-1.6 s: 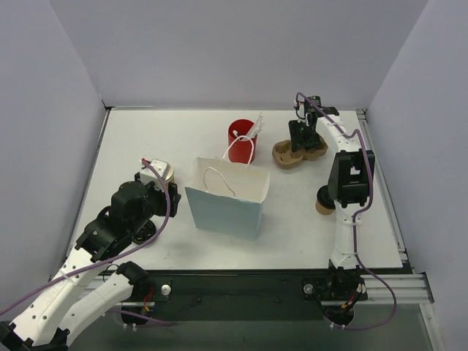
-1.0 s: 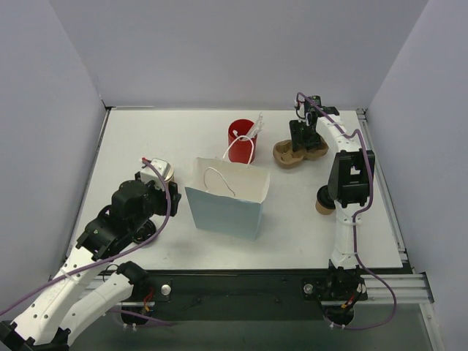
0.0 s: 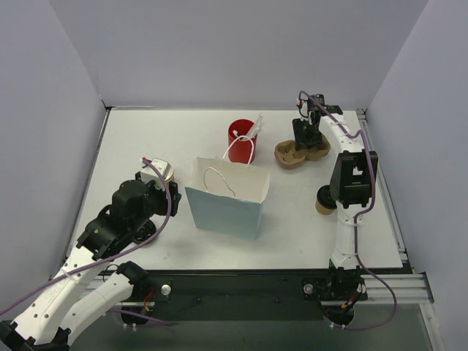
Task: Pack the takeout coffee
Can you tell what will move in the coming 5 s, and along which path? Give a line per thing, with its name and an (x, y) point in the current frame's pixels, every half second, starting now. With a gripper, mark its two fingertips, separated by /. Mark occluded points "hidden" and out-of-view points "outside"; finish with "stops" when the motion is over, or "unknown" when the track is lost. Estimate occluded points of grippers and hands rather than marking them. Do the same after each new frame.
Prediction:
brown pulp cup carrier: (302, 150) (304, 144) (306, 146) (305, 146) (304, 145) (308, 138) (296, 144) (261, 161) (245, 154) (237, 151) (233, 156)
robot's left gripper: (161, 188)/(180, 195) (161, 188)/(180, 195) (161, 189)/(181, 195) (161, 188)/(181, 195) (161, 188)/(181, 195) (156, 169)/(178, 172) (165, 161)/(186, 164) (168, 173)/(187, 175) (167, 176)/(185, 175) (172, 173)/(189, 169) (172, 184)/(188, 179)
robot's right gripper: (298, 148)/(306, 147) (300, 141)/(308, 140) (302, 143)/(311, 143) (301, 143)/(310, 144) (300, 143)/(309, 144) (307, 132)/(316, 134) (296, 133)/(305, 135) (260, 158)/(268, 159) (244, 149)/(250, 154) (236, 147)/(242, 154) (235, 152)/(240, 159)

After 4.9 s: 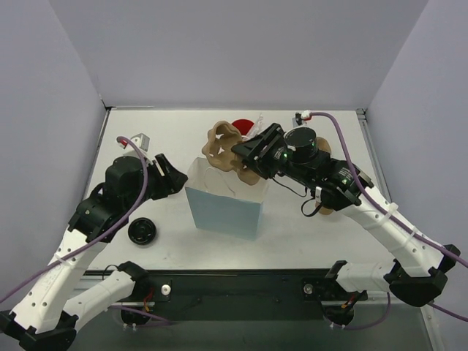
light blue paper bag: (227, 198) (227, 198) (232, 203) (235, 206) (235, 207) (236, 206) (236, 207) (237, 205) stops
brown pulp cup carrier: (232, 153) (235, 166) (239, 171) (243, 174) (244, 174) (244, 174) (245, 175) (247, 174) (246, 175) (245, 177) (244, 183)
robot's left gripper: (170, 181)/(186, 176) (174, 183)/(189, 178) (173, 182)/(188, 178) (182, 178)/(196, 175) (198, 177)/(205, 174) (209, 187)/(215, 184) (218, 193)/(222, 190) (220, 194)/(223, 192) (220, 198)/(224, 198) (217, 202)/(222, 203) (186, 175)/(196, 176)
robot's right gripper: (234, 150)/(240, 157) (234, 162)/(241, 169) (239, 171)/(247, 177) (240, 170)/(248, 176) (242, 170)/(250, 177) (243, 171)/(250, 177) (243, 171)/(250, 177) (245, 170)/(252, 177) (244, 170)/(251, 177) (243, 172)/(250, 178) (240, 181)/(249, 186)

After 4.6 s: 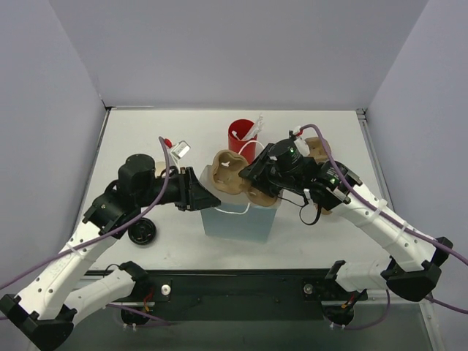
light blue paper bag: (239, 204) (241, 206) (243, 209) (244, 211) (243, 214) (242, 216) (241, 219) (241, 219) (241, 219) (241, 213) (240, 208)
brown pulp cup carrier: (244, 178) (244, 185) (244, 192) (243, 198) (243, 203) (243, 207) (242, 213) (242, 214) (242, 213) stops
robot's left gripper: (215, 200)/(220, 201) (174, 176)/(187, 175) (172, 189)/(187, 186) (169, 190)/(184, 187) (169, 191)/(184, 188) (174, 194)/(189, 192) (175, 195)/(190, 193) (174, 194)/(191, 193) (181, 201)/(197, 200) (196, 206)/(203, 206) (198, 194)/(201, 194)
robot's right gripper: (242, 175)/(249, 181) (241, 183)/(250, 187) (242, 190)/(252, 194) (239, 194)/(249, 197) (237, 202)/(247, 205) (237, 210)/(247, 212) (233, 213)/(251, 216) (230, 202)/(249, 207) (264, 186)/(282, 190) (282, 204)/(286, 205) (281, 195)/(282, 195)

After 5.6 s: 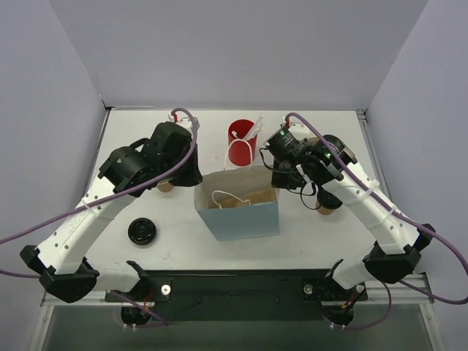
light blue paper bag: (238, 204) (240, 205) (239, 203) (237, 196) (235, 190) (235, 193) (237, 200) stops
robot's left gripper: (200, 180)/(200, 180) (197, 178)/(205, 179) (190, 186)/(202, 187) (201, 179)/(201, 179) (199, 167)/(199, 167) (196, 183)/(196, 183) (191, 181)/(200, 181) (195, 176)/(200, 177) (196, 179)/(196, 179) stops
robot's right gripper: (276, 184)/(276, 184) (278, 189)/(281, 189) (274, 182)/(283, 183) (275, 178)/(275, 178) (272, 170)/(272, 170) (274, 178)/(275, 178) (269, 171)/(280, 173) (306, 157)/(324, 159) (331, 183)/(351, 190) (323, 189)/(346, 192) (321, 193)/(344, 193)

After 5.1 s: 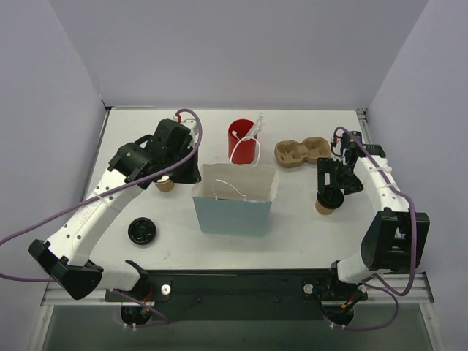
light blue paper bag: (235, 199) (235, 199) (235, 199) (234, 199) (232, 198) (234, 200) (237, 203) (238, 206) (236, 215) (234, 222) (235, 223)
brown pulp cup carrier: hidden hidden hidden hidden hidden hidden hidden (233, 213) (232, 220) (231, 225) (231, 226)
coffee cup with black lid: (328, 200) (328, 200) (328, 200) (325, 193) (323, 153) hidden hidden hidden hidden hidden hidden
robot's left gripper: (199, 179)/(199, 179) (199, 179)/(199, 179) (198, 179)/(198, 179) (193, 177)/(199, 178) (194, 175)/(194, 175) (198, 170)/(198, 170) (208, 179)/(208, 179) (199, 179)/(210, 184) (182, 191)/(195, 196) (172, 205)/(184, 208) (182, 210)/(193, 212)
robot's right gripper: (320, 193)/(343, 193) (320, 194)/(341, 194) (321, 194)/(340, 195) (314, 195)/(333, 196) (317, 149)/(339, 150) (269, 169)/(288, 156) (246, 201)/(262, 183) (246, 215)/(258, 196) (236, 225)/(248, 204) (231, 226)/(244, 208) (230, 226)/(244, 208)

